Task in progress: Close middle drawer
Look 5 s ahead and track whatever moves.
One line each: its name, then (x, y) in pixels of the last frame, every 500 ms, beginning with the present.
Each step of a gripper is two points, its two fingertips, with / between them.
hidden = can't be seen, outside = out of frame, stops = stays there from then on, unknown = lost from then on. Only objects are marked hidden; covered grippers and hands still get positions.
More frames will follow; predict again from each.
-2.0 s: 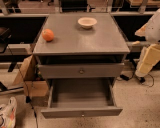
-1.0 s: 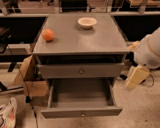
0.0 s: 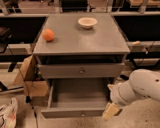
robot gripper: (105, 119)/(108, 86) (102, 116)/(108, 86) (99, 112)/(107, 87) (96, 110)/(106, 87) (94, 111)/(102, 88) (94, 112)/(100, 89) (94, 114)/(100, 91) (93, 113)/(97, 96) (94, 112)/(96, 101) (94, 112)/(95, 102) (94, 111)/(95, 102)

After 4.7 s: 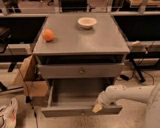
grey wooden drawer with knob: (82, 97) (82, 97) (82, 96) (82, 95) (82, 95) stops
robot gripper: (94, 112)/(95, 103) (94, 110)/(95, 102) (94, 109)/(95, 101) (94, 108)/(95, 100) (94, 107)/(95, 99) (94, 106)/(98, 92) (93, 101)/(99, 85) (93, 98)/(100, 82) (94, 99)/(101, 82) (95, 101)/(103, 82) (95, 103)/(102, 83)

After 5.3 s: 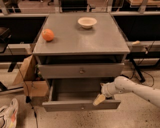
robot gripper: (94, 104)/(101, 84) (93, 106)/(98, 87) (91, 105)/(94, 91) (91, 104)/(92, 95) (91, 103)/(92, 96) (91, 103)/(92, 96) (91, 103)/(92, 96) (91, 102)/(94, 93) (92, 104)/(97, 89) (92, 105)/(100, 86) (92, 104)/(98, 87)

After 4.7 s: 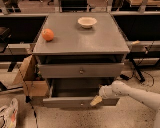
robot gripper: (92, 104)/(100, 86) (92, 103)/(97, 88) (92, 102)/(95, 91) (92, 101)/(94, 93) (92, 101)/(94, 94) (93, 101)/(97, 90) (94, 101)/(100, 86) (95, 101)/(103, 84) (96, 101)/(102, 86) (96, 100)/(100, 88) (96, 97)/(98, 90)

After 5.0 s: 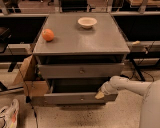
robot gripper: (96, 97)/(98, 90) (96, 97)/(98, 90) (96, 97)/(98, 89) (96, 97)/(99, 88) (95, 97)/(100, 82) (94, 98)/(100, 78) (94, 99)/(99, 79) (94, 99)/(99, 81) (94, 98)/(97, 85) (95, 97)/(96, 88) (95, 96)/(96, 89)

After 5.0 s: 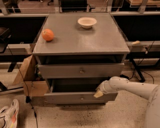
robot gripper: (95, 96)/(96, 89) (95, 96)/(96, 90) (95, 96)/(96, 90) (95, 96)/(98, 88) (95, 97)/(102, 81) (95, 99)/(103, 82) (96, 98)/(101, 88) (97, 98)/(99, 95) (97, 101)/(98, 98) (97, 99)/(99, 96) (97, 98)/(99, 95)

